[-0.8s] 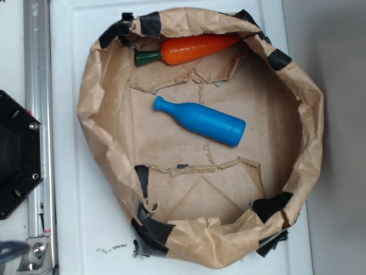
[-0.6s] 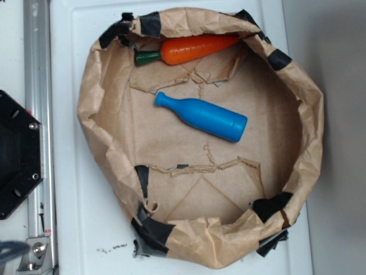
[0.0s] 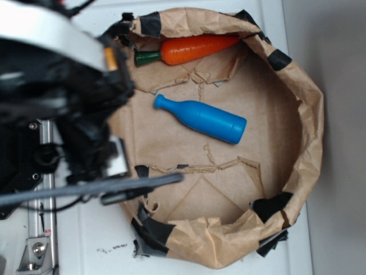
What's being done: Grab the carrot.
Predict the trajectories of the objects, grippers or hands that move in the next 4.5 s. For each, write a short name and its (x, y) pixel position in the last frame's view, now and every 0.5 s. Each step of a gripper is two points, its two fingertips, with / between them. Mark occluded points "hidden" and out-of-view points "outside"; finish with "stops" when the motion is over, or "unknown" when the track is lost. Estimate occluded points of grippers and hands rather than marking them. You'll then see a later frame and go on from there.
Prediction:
orange toy carrot: (186, 50) (186, 50) (186, 50) (186, 50) (186, 50) (184, 63) (181, 77) (178, 90) (172, 95) (176, 97)
blue plastic bottle: (205, 120) (205, 120) (205, 120) (205, 120) (205, 120) (188, 143) (171, 165) (154, 187) stops
robot's right gripper: (93, 84)/(106, 159) (177, 82)/(200, 134) (186, 73)/(211, 120) (186, 73)/(211, 120) (188, 53)/(218, 98) (191, 38)/(222, 80) (191, 44)/(217, 86) (186, 73)/(201, 106) (184, 81)/(196, 111) (196, 85)/(209, 120)

